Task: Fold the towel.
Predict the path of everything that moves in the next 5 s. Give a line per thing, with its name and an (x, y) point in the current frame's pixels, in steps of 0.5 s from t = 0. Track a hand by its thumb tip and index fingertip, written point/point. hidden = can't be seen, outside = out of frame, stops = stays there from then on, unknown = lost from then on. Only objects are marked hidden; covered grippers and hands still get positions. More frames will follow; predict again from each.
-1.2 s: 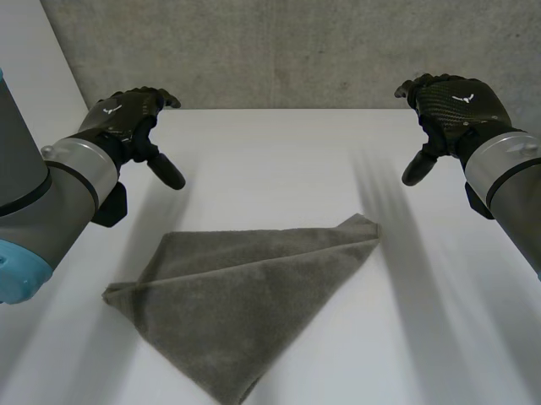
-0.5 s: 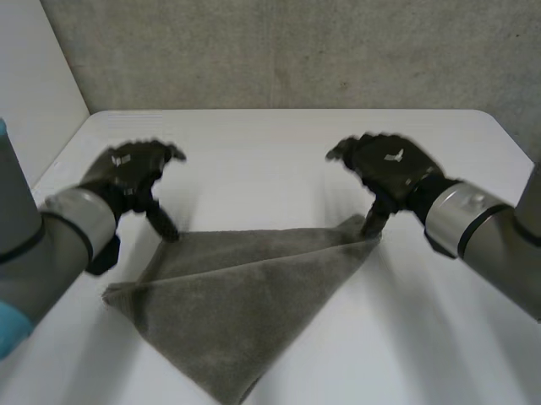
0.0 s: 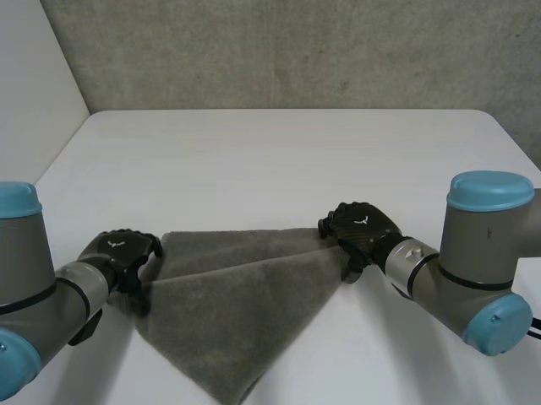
gray towel: (237, 291) (237, 289) (237, 286) (248, 263) (267, 225) (276, 201) (271, 200) (266, 199) (260, 196) (254, 193) (270, 202)
left robot hand: (142, 311)/(159, 255) (146, 287)/(160, 248) (150, 264)/(160, 242) (157, 255)/(166, 239) (166, 254)/(175, 237) (162, 242)/(170, 225) (144, 221)/(151, 205) (130, 211)/(137, 195) (109, 197)/(116, 183) (87, 183)/(95, 171) (110, 218)/(117, 205)
right robot hand: (347, 280)/(322, 237) (347, 268)/(326, 236) (347, 256)/(330, 234) (354, 253)/(338, 234) (366, 257)/(348, 236) (378, 262)/(358, 233) (371, 265)/(355, 226) (348, 263)/(341, 226) (347, 260)/(341, 233) (345, 257)/(341, 240) (409, 233)/(403, 220)

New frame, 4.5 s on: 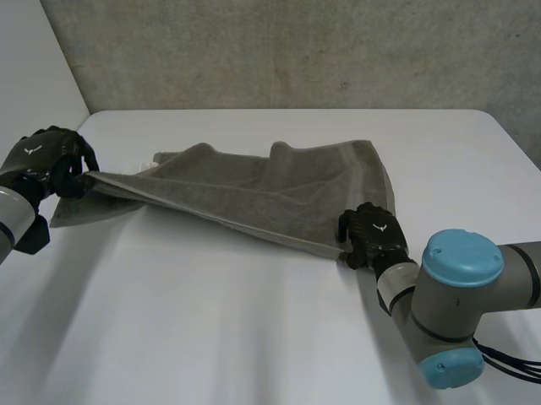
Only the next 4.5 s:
gray towel: (254, 193) (270, 202) (283, 208) (285, 205) (286, 202) (288, 204) (291, 211) (295, 211) (318, 214) (342, 217)
left robot hand: (87, 183)/(95, 171) (110, 218)/(117, 205) (131, 238)/(138, 224) (147, 203)/(155, 188) (164, 167)/(171, 153) (169, 171)/(177, 146) (164, 185)/(184, 122) (166, 253)/(186, 185) (164, 254)/(184, 186) (162, 255)/(183, 186)
right robot hand: (345, 257)/(341, 240) (409, 233)/(403, 220) (456, 210)/(447, 199) (432, 194)/(423, 179) (408, 177)/(398, 159) (410, 170)/(398, 143) (430, 170)/(410, 108) (430, 242)/(409, 186) (406, 205)/(387, 161) (382, 167)/(365, 136)

